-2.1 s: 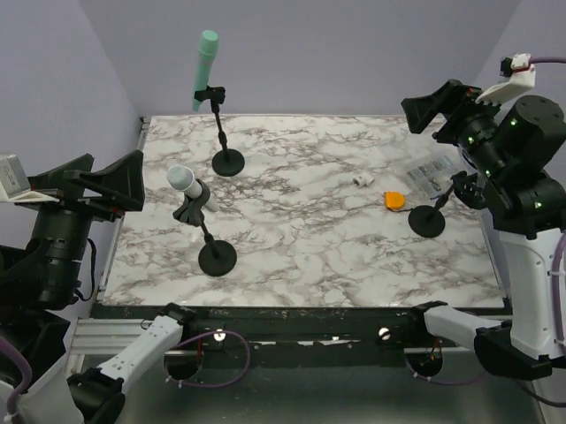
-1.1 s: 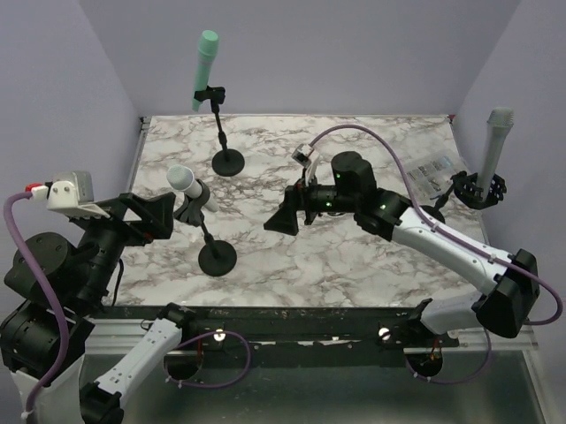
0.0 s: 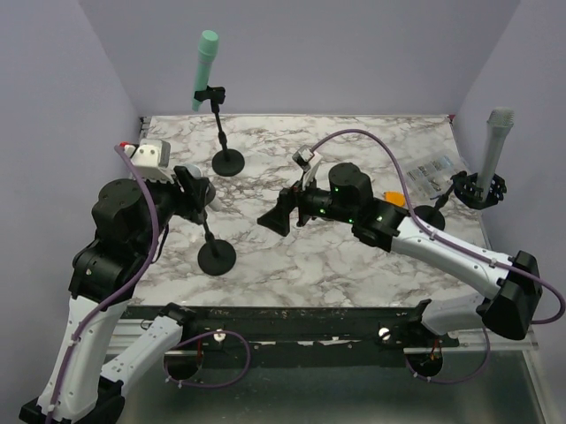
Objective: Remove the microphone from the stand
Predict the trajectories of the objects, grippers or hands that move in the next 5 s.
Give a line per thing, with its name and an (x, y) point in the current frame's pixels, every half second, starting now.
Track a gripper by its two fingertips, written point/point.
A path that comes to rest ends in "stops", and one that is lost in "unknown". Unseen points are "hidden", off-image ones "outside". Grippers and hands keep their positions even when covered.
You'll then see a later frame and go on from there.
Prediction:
white microphone: (200, 187) (237, 192) (265, 194) (277, 192) (279, 190) (283, 186) stops
black stand with ring clip: (209, 233) (232, 232) (266, 232) (276, 230) (276, 231) (276, 230) (274, 228) stops
robot's left gripper: (188, 175)/(208, 177) (232, 179)/(246, 191) (264, 179)/(273, 193) (251, 174)/(271, 202) (239, 196)/(263, 220) (246, 193)/(268, 213) (251, 187)/(273, 210) (248, 184)/(269, 208) (252, 191)/(266, 215) (258, 183)/(268, 205) (260, 185)/(272, 211)
robot's right gripper: (258, 220)/(276, 201) (273, 215)/(295, 196) (286, 212)/(309, 193) (280, 209)/(301, 185) (272, 194)/(296, 172) (266, 188)/(287, 168) (270, 180)/(280, 171) (273, 180)/(281, 170) (273, 184)/(281, 174) stops

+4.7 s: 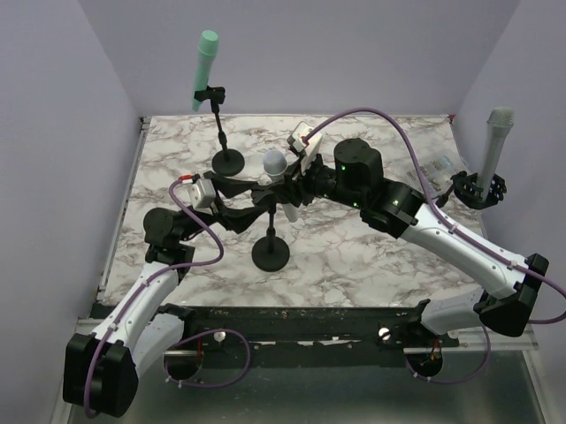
white microphone: (281, 185) (281, 185) (279, 176) (306, 163) (363, 148) (351, 165) (348, 172) (346, 174) (337, 182) (331, 187) (329, 188)
robot's left gripper: (259, 184)/(269, 205) (261, 187)/(271, 209) (266, 195)/(268, 200) (264, 193)/(268, 200) (250, 189)/(264, 204) (235, 196)/(258, 212) (236, 196)/(255, 186) (250, 199)/(264, 191) (249, 231)/(263, 224) (242, 228)/(261, 227) (237, 194)/(259, 191)
robot's right gripper: (271, 186)/(279, 175) (270, 186)/(278, 175) (269, 186)/(276, 175) (273, 159)/(282, 148) (355, 136)/(369, 133) (342, 158)/(355, 154) (340, 163)/(353, 159) (338, 165)/(350, 161) (328, 174)/(341, 169) (323, 179)/(335, 174) (320, 180)/(332, 176)

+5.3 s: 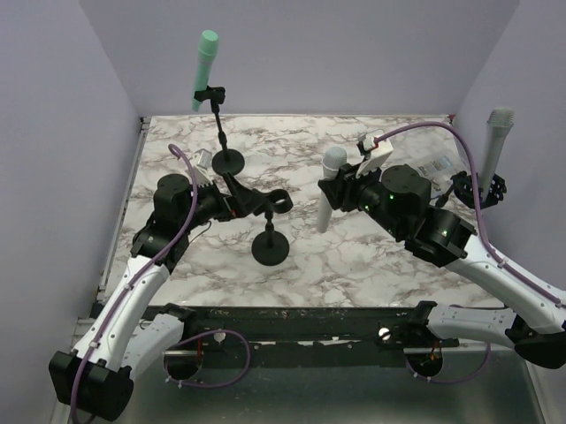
white microphone: (329, 188) (325, 193) (316, 199) (314, 171) (312, 159) (315, 152) stops
robot's left gripper: (244, 200)/(265, 197) (246, 212)/(267, 208) (206, 170)/(238, 169) (178, 148)/(216, 149) (174, 159)/(213, 161) (178, 157)/(216, 159) (180, 158)/(217, 160) (179, 160)/(217, 161) (179, 157)/(217, 157) (180, 93)/(214, 92) (179, 67)/(211, 70)
robot's right gripper: (321, 180)/(333, 175) (316, 185)/(328, 180) (308, 191)/(320, 188) (306, 156)/(317, 156) (313, 144)/(322, 144) (310, 143)/(319, 143) (302, 140)/(324, 139) (308, 132)/(337, 132) (288, 163)/(313, 166) (298, 158)/(322, 159) (307, 171)/(331, 171)

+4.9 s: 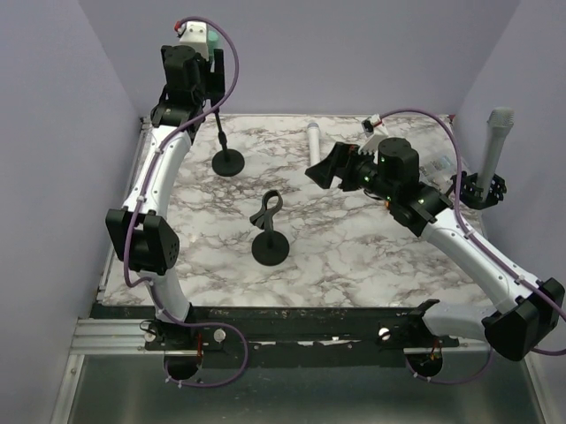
green microphone: (204, 70) hidden hidden hidden hidden hidden hidden (122, 117) (138, 142) (146, 147) (176, 141)
black stand with spring clamp: (221, 135) (221, 145) (220, 173) (221, 180) (221, 180) (221, 180) (219, 181) (220, 176) (220, 176) (223, 181) (225, 183)
robot's left gripper: (180, 68)/(212, 70) (191, 71)/(203, 73) (196, 108)/(208, 111) (198, 121)/(211, 125) (198, 127)/(210, 130) (197, 128)/(210, 131) (188, 129)/(201, 132) (130, 111)/(147, 110) (142, 141)/(157, 140) (148, 143)/(164, 143) (174, 139)/(188, 140)
robot's right gripper: (307, 171)/(331, 170) (309, 174)/(333, 173) (290, 177)/(313, 172) (239, 155)/(256, 134) (214, 167)/(223, 149) (210, 160)/(216, 149) (207, 158)/(210, 149) (208, 152)/(213, 144) (210, 149)/(215, 140) (217, 165)/(221, 157) (220, 167)/(237, 149)

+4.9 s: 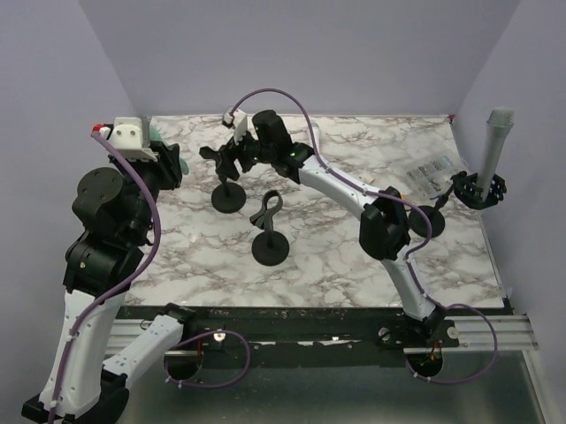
green microphone: (164, 148) (209, 124) (258, 148) (261, 139) (282, 124) (294, 139) (294, 155) (292, 155) stops
robot's left gripper: (163, 143)/(178, 143) (210, 124)/(222, 124) (265, 151)/(272, 150) (267, 147)/(278, 146) (197, 133)/(232, 134) (171, 156)/(209, 154) (170, 155)/(208, 154) (171, 155)/(209, 154) (173, 156)/(211, 156) stops
robot's right gripper: (217, 171)/(229, 154) (265, 147)/(291, 133) (261, 173)/(273, 159) (261, 167)/(265, 162) (275, 128)/(283, 129) (290, 157)/(298, 157) (293, 164)/(301, 164) (288, 163)/(305, 162) (308, 131)/(332, 132) (400, 126)/(430, 132) (460, 142)/(490, 157)

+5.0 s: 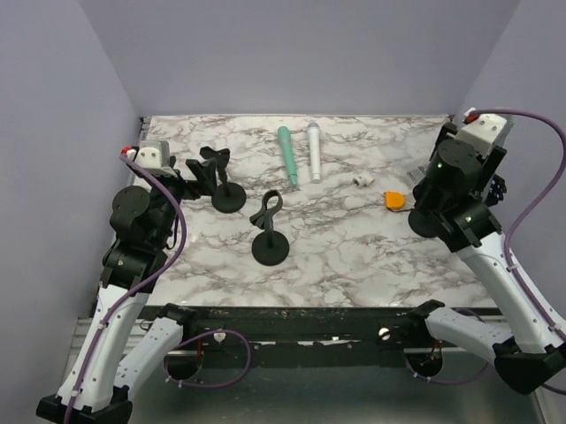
white microphone: (315, 152) (315, 152) (315, 152) (315, 152) (315, 152) (315, 152) (315, 152) (315, 152) (322, 152) (341, 153) (353, 154)
grey microphone: (493, 152) hidden (495, 147) (500, 141) (488, 94) (389, 98) (308, 133) (299, 149) (308, 155) stops
robot's right gripper: (462, 142)/(491, 157) (487, 142)/(509, 155) (492, 141)/(506, 149) (501, 138)/(514, 145) (504, 91)/(520, 98) (347, 91)/(353, 89) (291, 127)/(299, 130) (289, 140)/(299, 140) (302, 148)/(312, 148) (301, 150)/(310, 150) (297, 145)/(317, 144)

